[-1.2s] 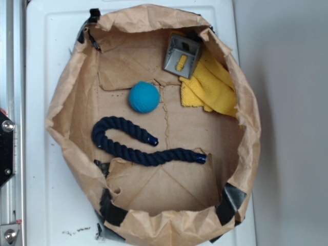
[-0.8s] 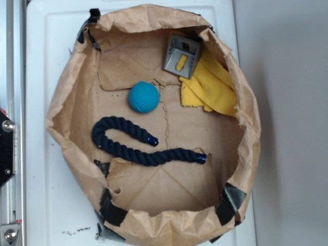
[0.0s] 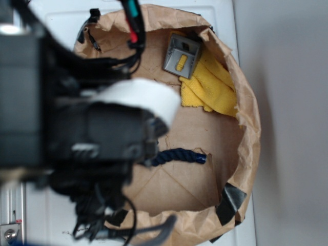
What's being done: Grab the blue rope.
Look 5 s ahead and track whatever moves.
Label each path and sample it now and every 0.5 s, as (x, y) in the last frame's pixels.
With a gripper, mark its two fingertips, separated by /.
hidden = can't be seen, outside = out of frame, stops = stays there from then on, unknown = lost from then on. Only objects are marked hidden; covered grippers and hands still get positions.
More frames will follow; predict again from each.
black robot gripper: (95, 92)/(92, 183) (107, 90)/(104, 176) (125, 90)/(123, 172) (148, 97)/(148, 176) (150, 115)/(150, 191) (134, 129)/(130, 203) (155, 134)/(151, 206) (175, 137)/(170, 208) (183, 134)/(179, 203) (180, 122)/(178, 189) (173, 109)/(171, 174)

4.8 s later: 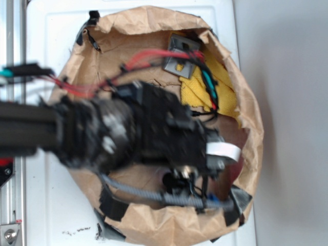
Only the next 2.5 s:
dark blue rope: hidden (139, 144) (139, 141) (139, 138) (135, 134) (131, 131)
black robot gripper: (176, 112)/(175, 178) (170, 109)/(167, 168) (172, 122)/(170, 160) (174, 135)/(173, 153) (168, 132)/(167, 146) (162, 127)/(161, 140)

